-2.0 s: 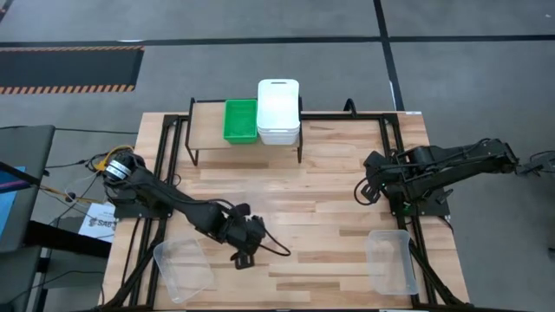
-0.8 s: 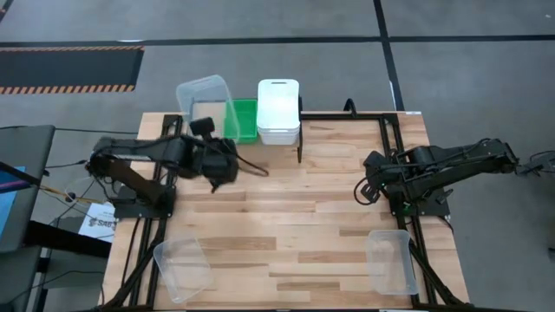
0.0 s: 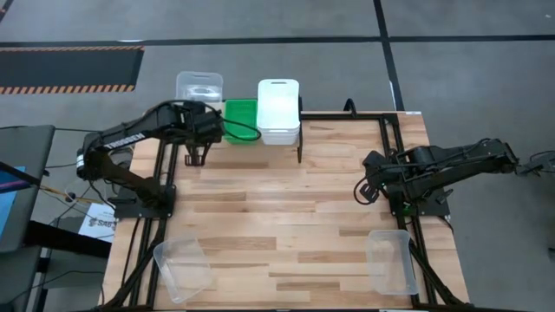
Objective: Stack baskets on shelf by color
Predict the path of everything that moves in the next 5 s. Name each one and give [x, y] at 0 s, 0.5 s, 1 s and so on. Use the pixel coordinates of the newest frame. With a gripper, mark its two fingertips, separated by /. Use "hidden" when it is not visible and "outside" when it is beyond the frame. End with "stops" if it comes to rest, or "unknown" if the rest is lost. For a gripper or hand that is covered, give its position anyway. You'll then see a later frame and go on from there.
clear plastic basket: [199, 104] [200, 104] [202, 106] [203, 107] [206, 110] [207, 112] stops
robot's left gripper: [203, 135]/[203, 135] [202, 135]/[202, 135] [205, 136]/[205, 136] [204, 136]/[204, 136] [207, 138]/[207, 138] [209, 138]/[209, 139] [212, 133]/[212, 136] [215, 136]/[215, 139] [216, 126]/[218, 136] [221, 126]/[226, 139] [234, 158]/[236, 169]

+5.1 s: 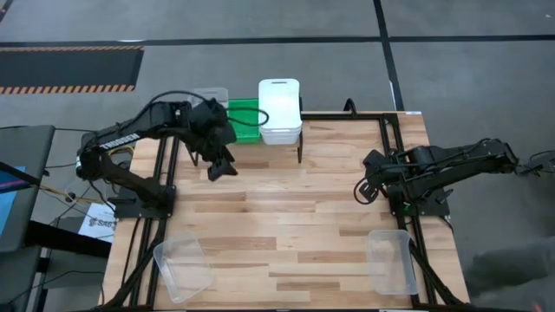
clear plastic basket: [183, 268] [183, 268] [183, 268] [183, 268] [183, 268] [183, 268] [183, 267] [197, 263] [229, 258] [243, 229] [229, 163]
robot's left gripper: [234, 161]/[237, 173] [231, 179]/[236, 193] [221, 221]/[228, 235] [211, 284]/[217, 299] [198, 296]/[204, 310] [196, 280]/[203, 296] [197, 281]/[203, 296] [195, 281]/[199, 290] [229, 285]/[229, 285] [276, 269]/[276, 269] [271, 181]/[271, 181]

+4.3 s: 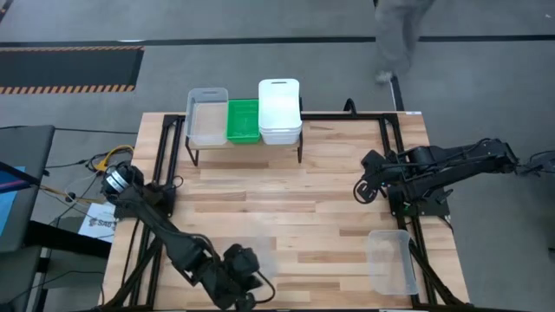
clear plastic basket: [248, 255] [234, 189] [221, 123] [211, 84] [207, 87] [208, 89] [208, 86] [203, 93] [205, 100] stops
robot's left gripper: [262, 284]/[262, 284] [281, 219]/[281, 219] [245, 134]/[245, 134] [217, 110]/[217, 110] [209, 115]/[209, 115] [212, 121]/[212, 121] [214, 110]/[214, 110] [210, 122]/[210, 122] [207, 131]/[207, 131] [208, 133]/[208, 133] [205, 128]/[205, 128]

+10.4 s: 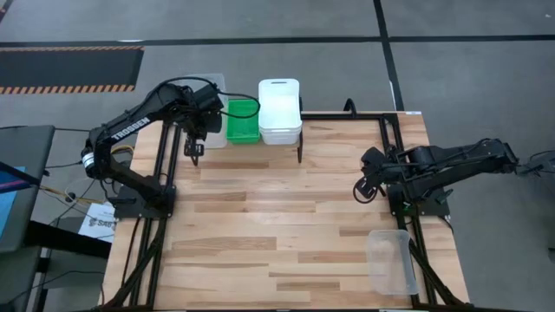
clear plastic basket: [392, 262] [392, 262] [392, 262] [392, 262] [392, 262] [392, 262] [392, 262] [387, 261] [364, 258] [341, 255] [319, 250]
robot's left gripper: [204, 133]/[204, 133] [204, 130]/[203, 134] [203, 128]/[203, 134] [201, 126]/[201, 132] [202, 120]/[203, 127] [229, 82]/[232, 88] [244, 93]/[246, 99] [253, 109]/[255, 115] [267, 141]/[268, 147] [268, 154]/[268, 160] [263, 177]/[262, 183]
robot's right gripper: [361, 171]/[362, 169] [361, 171]/[362, 169] [361, 171]/[362, 169] [361, 170]/[362, 168] [358, 161]/[360, 160] [355, 156]/[357, 155] [365, 186]/[367, 185] [375, 216]/[377, 214] [394, 240]/[395, 238] [365, 260]/[367, 259] [288, 238]/[289, 236]

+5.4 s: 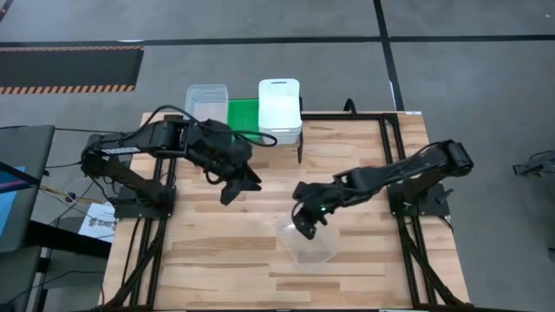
clear plastic basket: [307, 240] [307, 240] [307, 240] [307, 240] [307, 240] [307, 240] [307, 240] [307, 240] [299, 233] [281, 223] [274, 222]
robot's left gripper: [261, 182]/[261, 188] [266, 176]/[268, 182] [283, 189]/[285, 195] [286, 213]/[288, 219] [291, 234]/[293, 241] [304, 253]/[306, 260] [264, 223]/[268, 228] [278, 218]/[283, 223] [298, 229]/[302, 234] [257, 197]/[261, 202] [260, 226]/[265, 233]
robot's right gripper: [294, 221]/[294, 219] [322, 218]/[323, 216] [346, 215]/[347, 213] [358, 217]/[359, 214] [361, 235]/[362, 232] [361, 250]/[362, 248] [359, 255]/[360, 253] [352, 253]/[353, 251] [351, 253]/[353, 251] [344, 247]/[346, 245] [338, 246]/[340, 244]

